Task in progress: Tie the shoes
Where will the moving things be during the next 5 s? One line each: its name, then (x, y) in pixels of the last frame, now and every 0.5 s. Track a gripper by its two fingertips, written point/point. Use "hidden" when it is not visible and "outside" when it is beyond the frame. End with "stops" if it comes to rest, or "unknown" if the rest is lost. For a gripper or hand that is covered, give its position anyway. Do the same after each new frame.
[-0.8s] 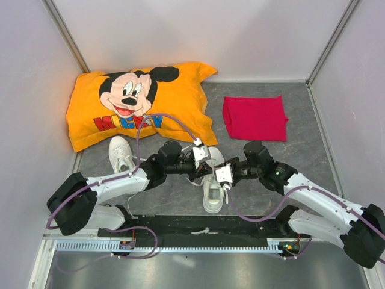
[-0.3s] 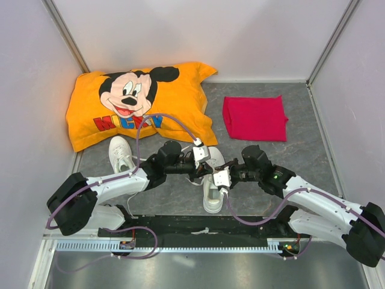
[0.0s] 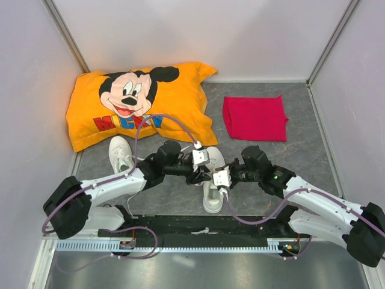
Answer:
robot's left gripper: (210, 172)/(211, 178) (198, 160)/(197, 178) (207, 160)/(204, 175) (208, 165)/(206, 176) (206, 173)/(206, 173) (199, 178)/(199, 178) (200, 173)/(200, 173) (199, 169)/(199, 169) (199, 168)/(199, 168) (197, 170)/(197, 170) (197, 170)/(197, 170)
robot's right gripper: (215, 170)/(215, 170) (217, 172)/(217, 172) (217, 172)/(217, 172) (218, 172)/(218, 172) (221, 172)/(221, 172) (229, 174)/(229, 174) (237, 174)/(237, 174) (240, 176)/(240, 176) stops

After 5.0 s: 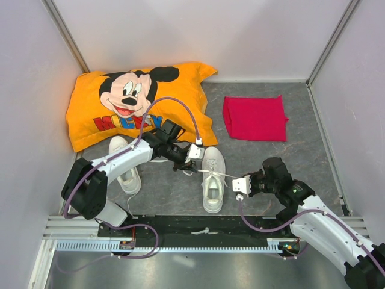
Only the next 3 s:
robot's left gripper: (197, 171)/(197, 171) (196, 172)/(196, 172) (197, 173)/(197, 173) (201, 170)/(201, 170) (199, 144)/(202, 162) (153, 123)/(168, 130) (142, 150)/(159, 154)
robot's right gripper: (241, 178)/(241, 178) (241, 179)/(241, 179) (241, 179)/(241, 179) (241, 178)/(241, 178) (236, 167)/(239, 145) (244, 147)/(260, 132) (247, 154)/(265, 146)

